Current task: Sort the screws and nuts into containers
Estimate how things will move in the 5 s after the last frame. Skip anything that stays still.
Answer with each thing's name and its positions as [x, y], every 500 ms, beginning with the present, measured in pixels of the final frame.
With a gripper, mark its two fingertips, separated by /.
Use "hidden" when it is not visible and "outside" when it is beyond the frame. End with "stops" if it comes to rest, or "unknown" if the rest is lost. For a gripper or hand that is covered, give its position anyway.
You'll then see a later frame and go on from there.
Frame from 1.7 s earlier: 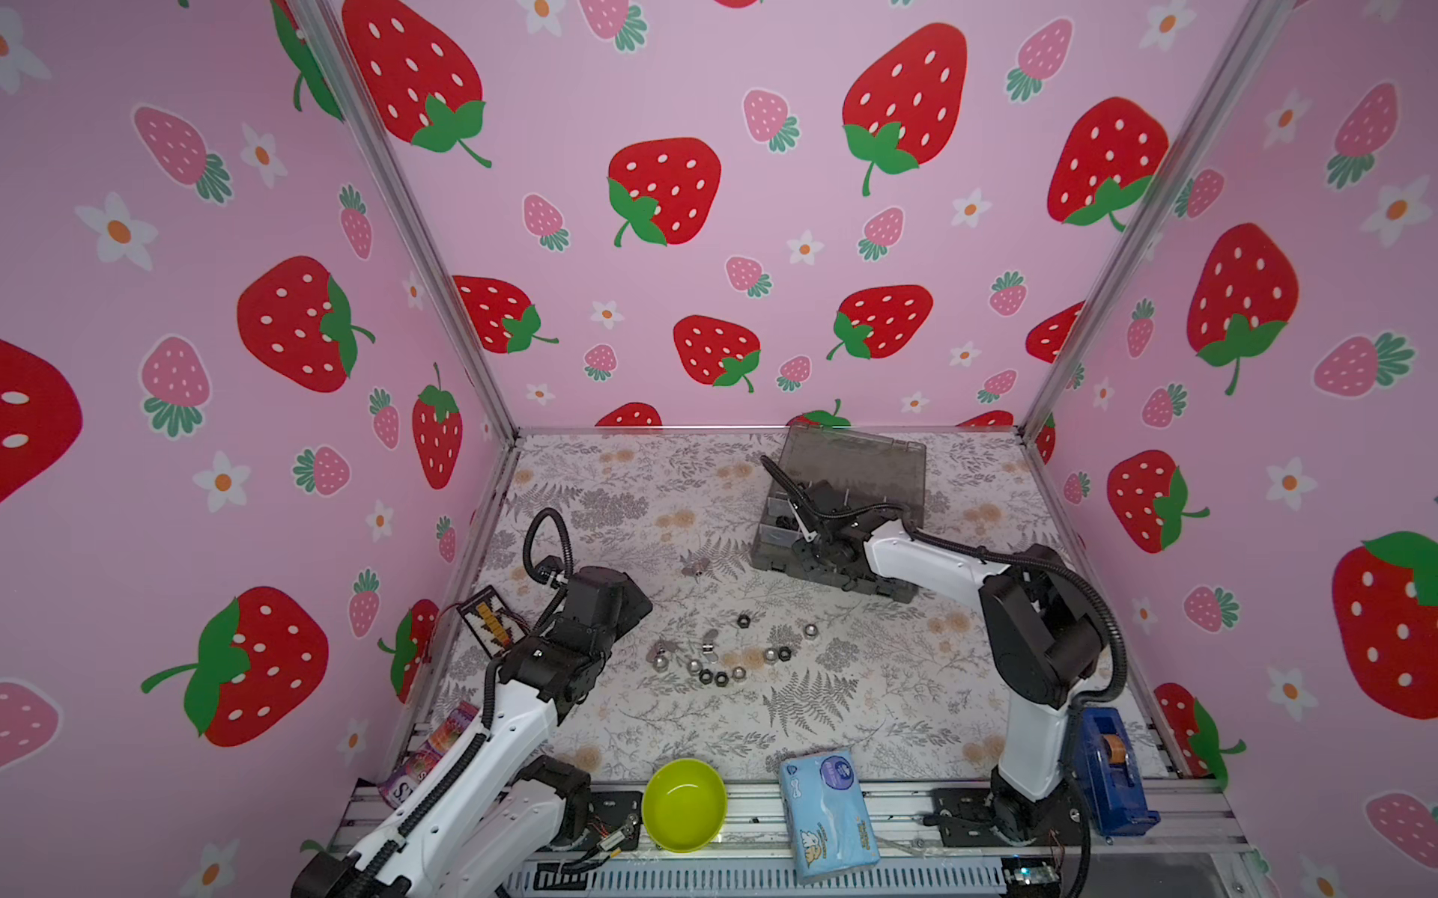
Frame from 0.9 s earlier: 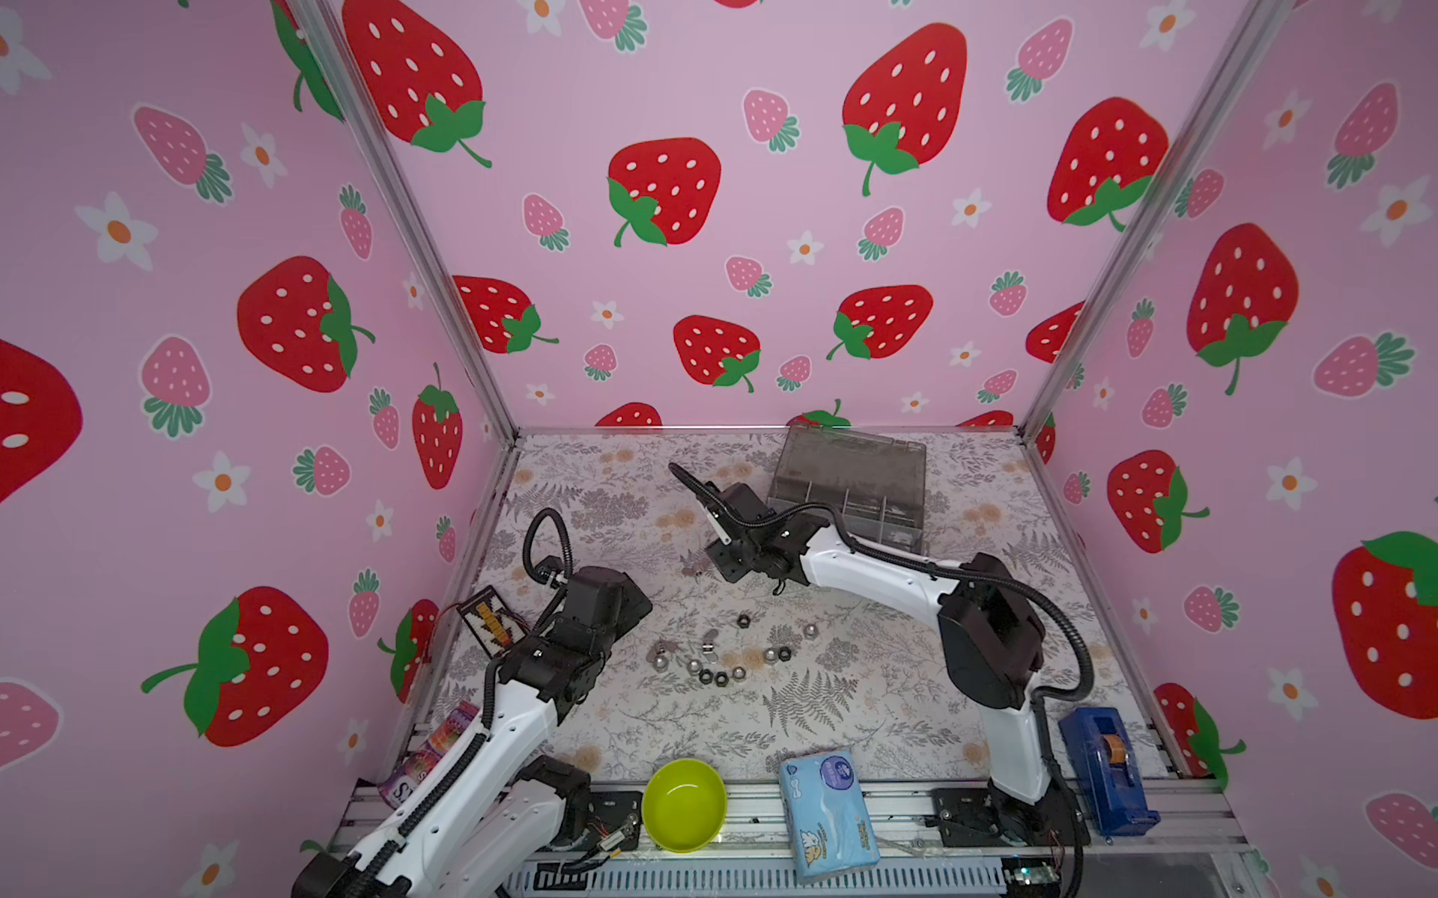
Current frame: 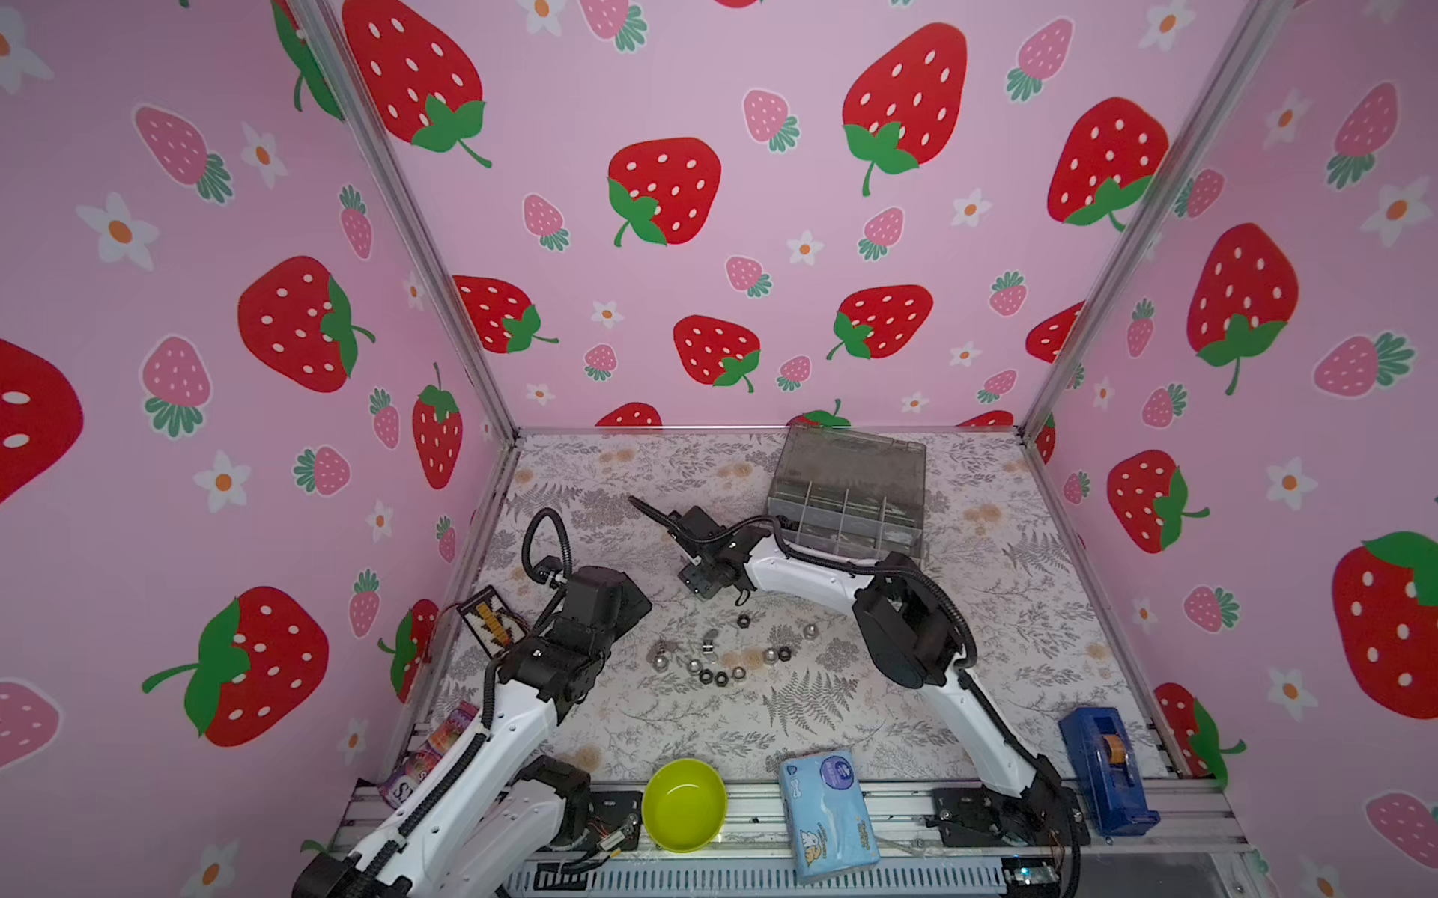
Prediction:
robot's right gripper: [692, 578]/[720, 554] [686, 561]/[711, 542] [685, 569]/[704, 557] [686, 574]/[695, 568] [693, 577]/[700, 573] [711, 549]/[719, 545] [775, 536]/[783, 533] [799, 546]/[806, 543] stops

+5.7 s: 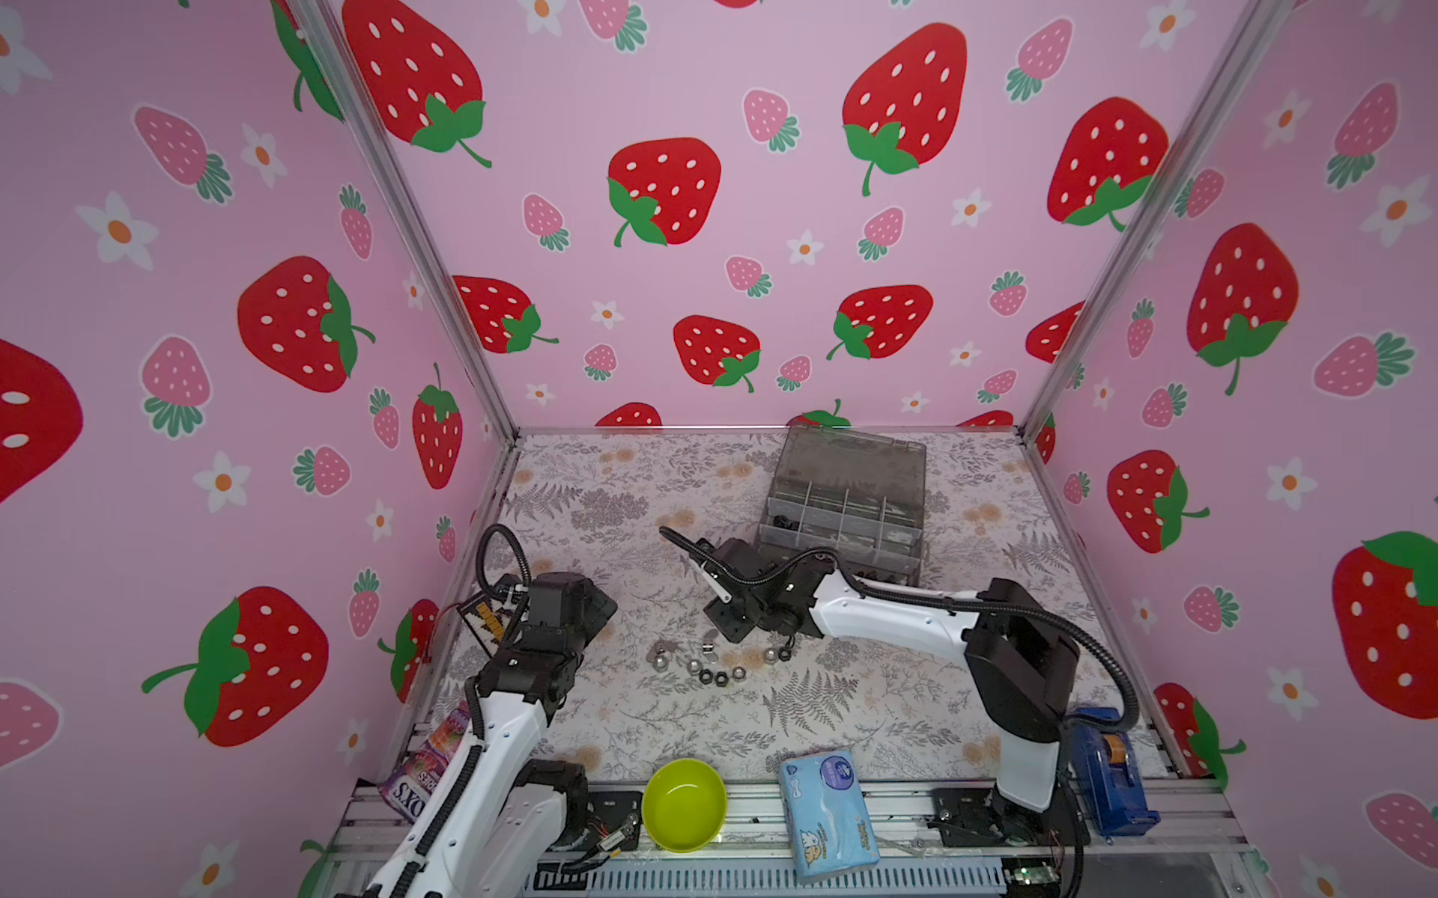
robot's right gripper: [710, 615]/[733, 596] [666, 645]/[689, 620] [661, 654]/[683, 626] [646, 647]/[665, 623] [648, 643]/[661, 626] [658, 639]/[666, 630] [670, 641]/[675, 635] [683, 625]/[689, 619] [733, 574]/[740, 570] [782, 544]/[790, 541] [772, 542]/[784, 538]

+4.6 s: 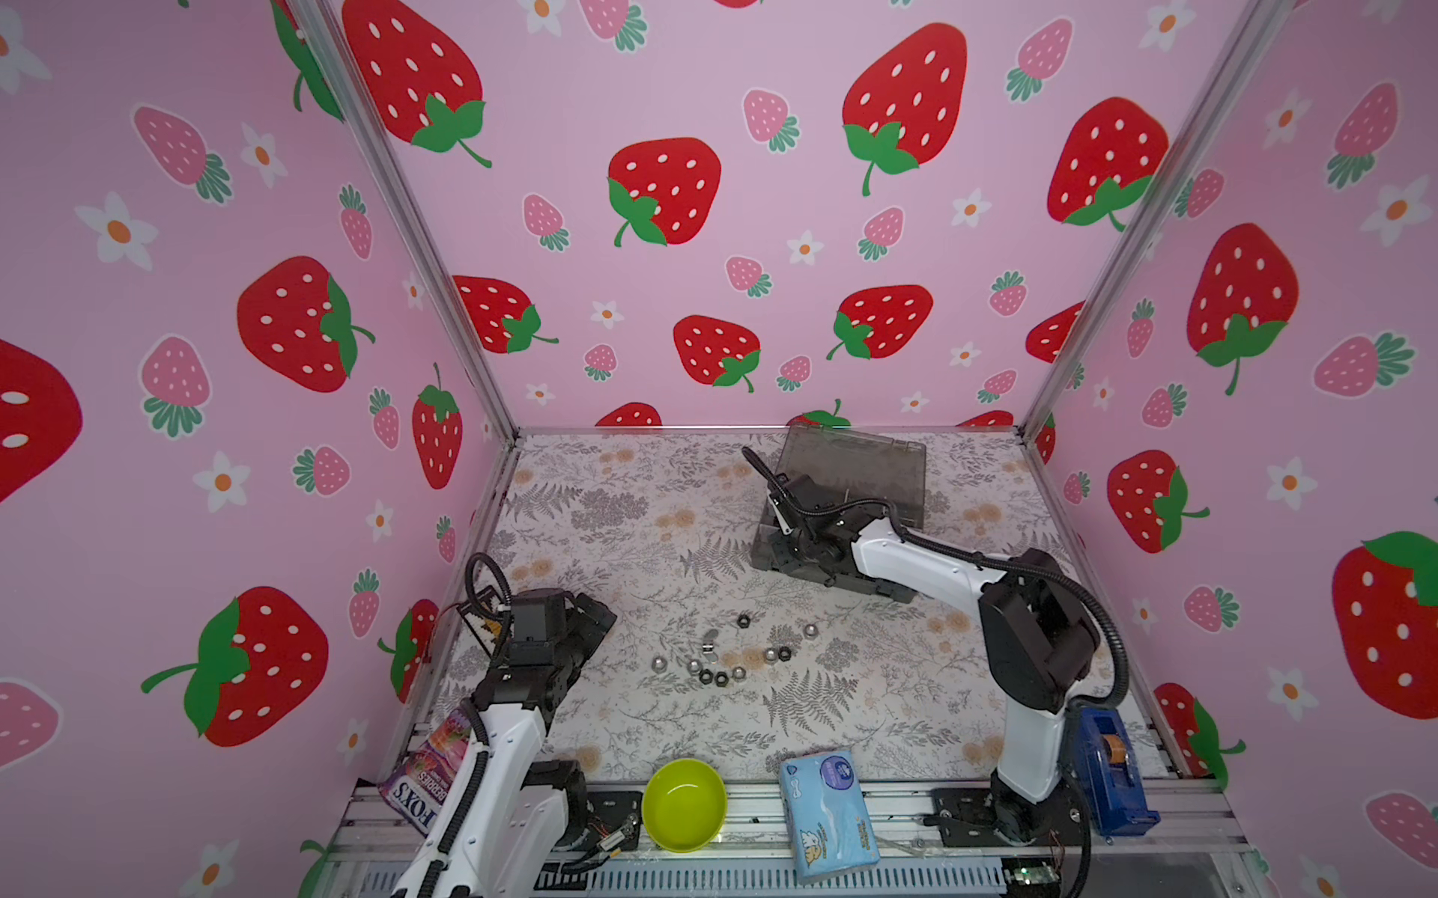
robot's right gripper: [782, 545]/[789, 542] [770, 542]/[788, 536] [777, 547]/[803, 538] [745, 609]/[774, 596] [702, 659]/[730, 645] [698, 664]/[722, 652] [683, 652]/[704, 641] [694, 644]/[711, 635] [696, 641]/[710, 633] [697, 643]/[705, 638] [715, 627]/[723, 622]

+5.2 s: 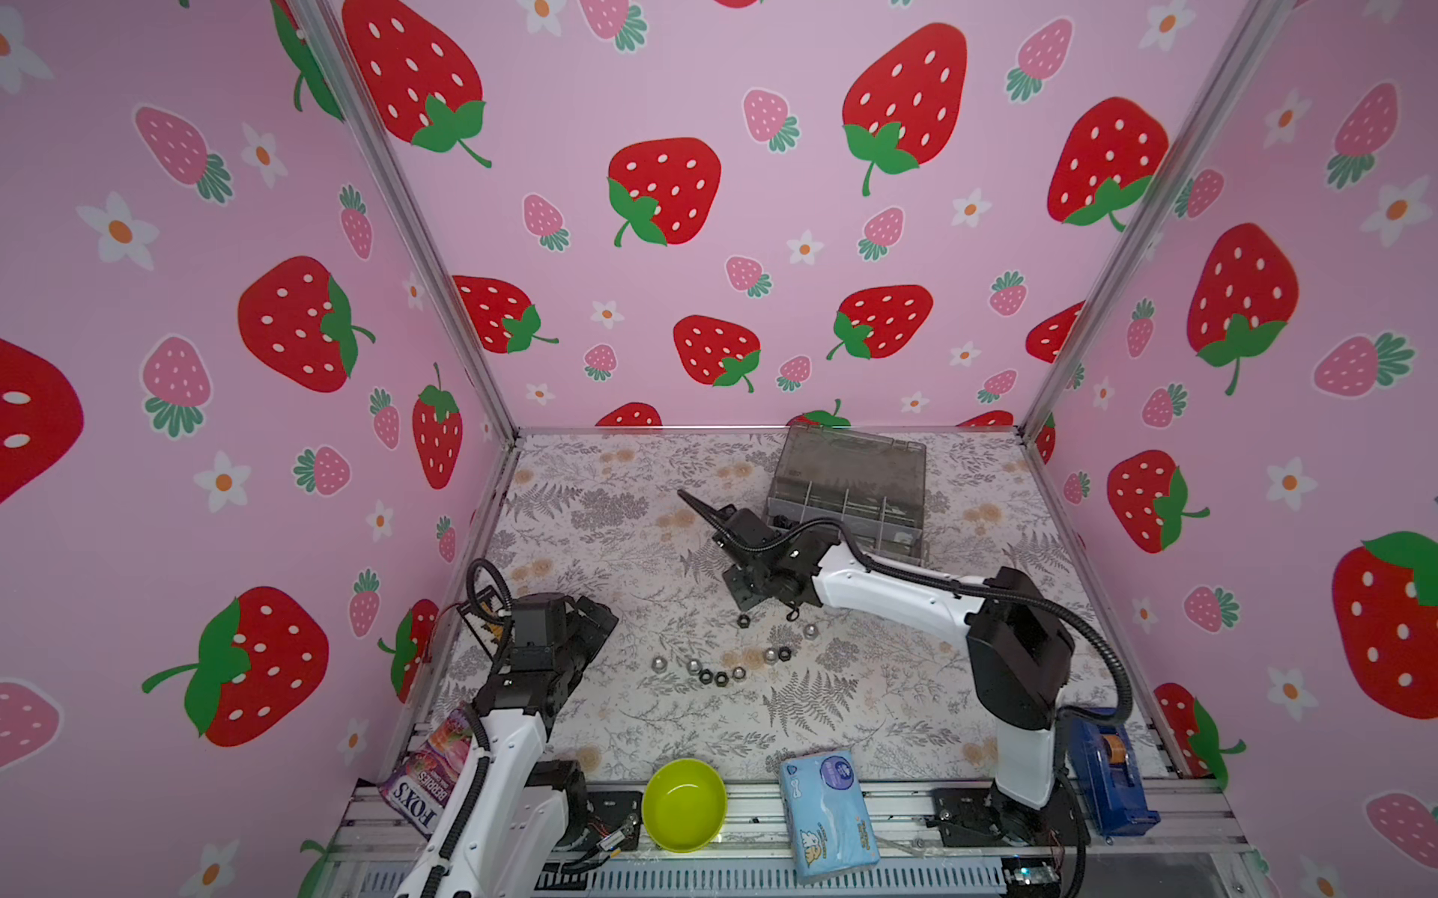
robot's left gripper: [574, 654]/[604, 607] [573, 656]/[604, 609] [573, 656]/[604, 609] [573, 657]/[604, 610] [573, 657]/[604, 610] [580, 654]/[611, 608] [611, 650]/[647, 610] stops
robot's right gripper: [742, 578]/[750, 574] [807, 544]/[816, 542] [806, 556]/[814, 554] [800, 550]/[820, 545] [815, 560]/[845, 554] [814, 632]/[844, 624] [805, 652]/[834, 643] [802, 650]/[826, 642] [801, 634]/[818, 629] stops

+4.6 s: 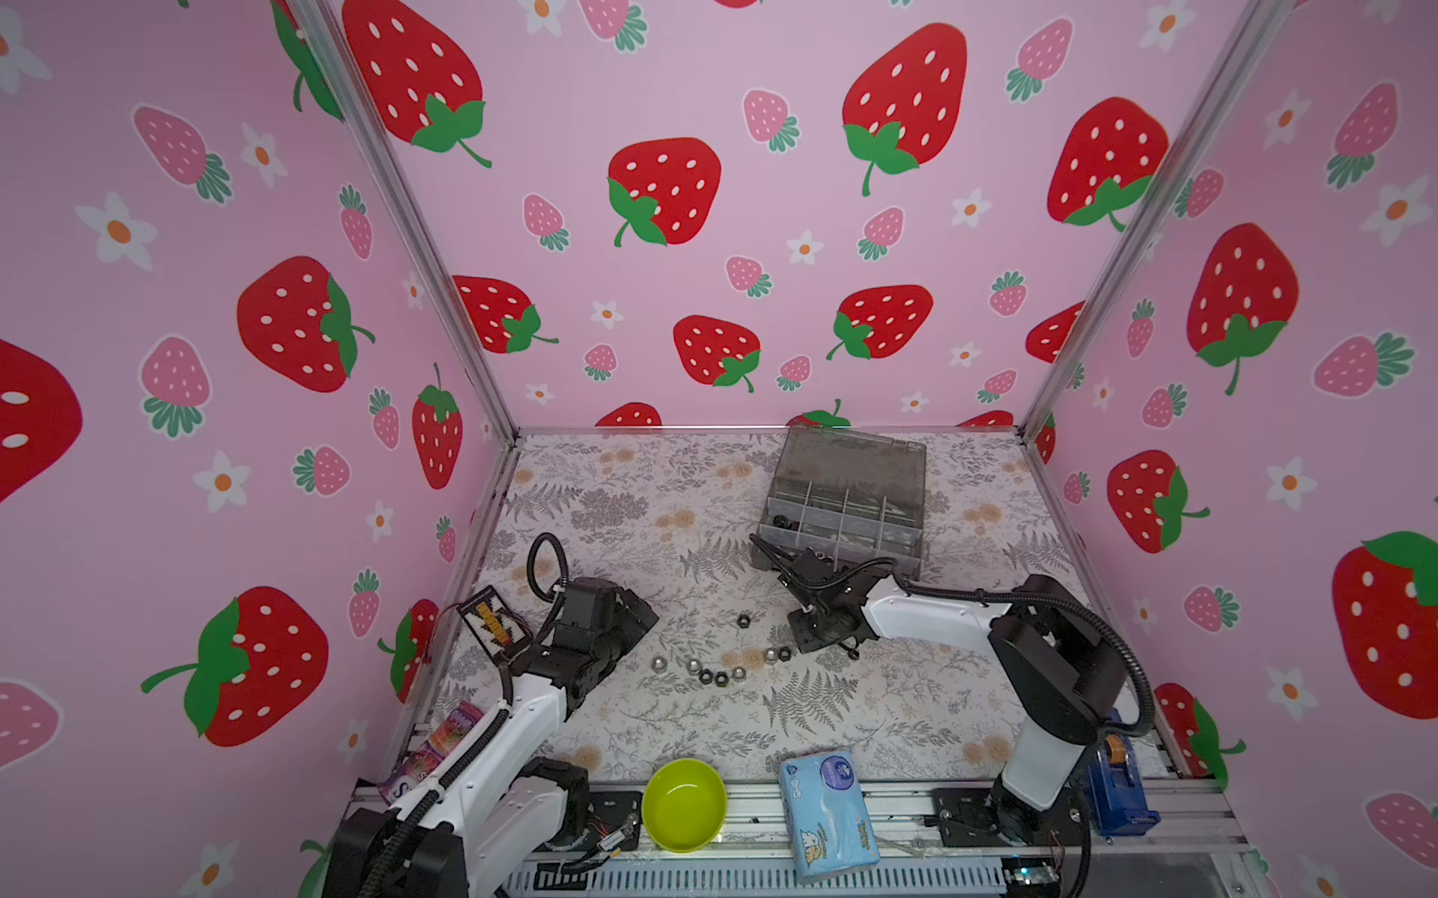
robot's right gripper: [801, 635]/[814, 632] [804, 635]/[816, 632] [839, 578]/[851, 577] [892, 541]/[905, 543] [897, 541]/[909, 543] [893, 543]/[912, 546] [884, 523]/[912, 525] [804, 593]/[830, 589] [758, 650]/[780, 641] [753, 658]/[773, 649] [756, 663]/[774, 654]

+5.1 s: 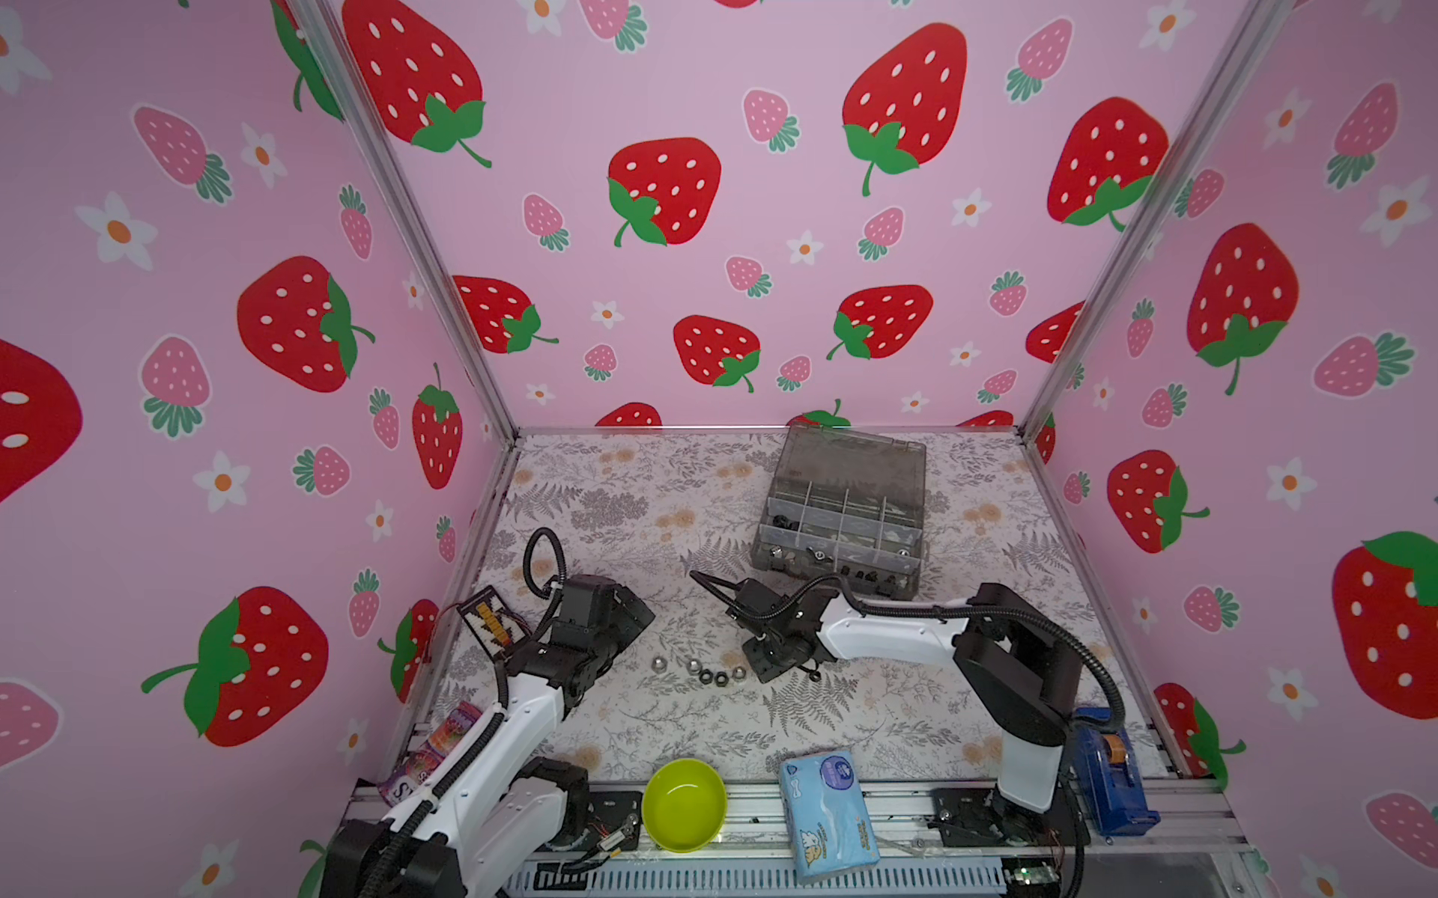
robot's right gripper: [756, 664]/[773, 655] [758, 666]/[769, 660] [766, 652]/[777, 647] [847, 549]/[860, 549] [897, 542]/[908, 543] [893, 542]/[904, 544] [883, 539]/[904, 541] [815, 564]/[839, 560] [754, 659]/[776, 645] [745, 696]/[764, 680] [740, 678]/[759, 664]

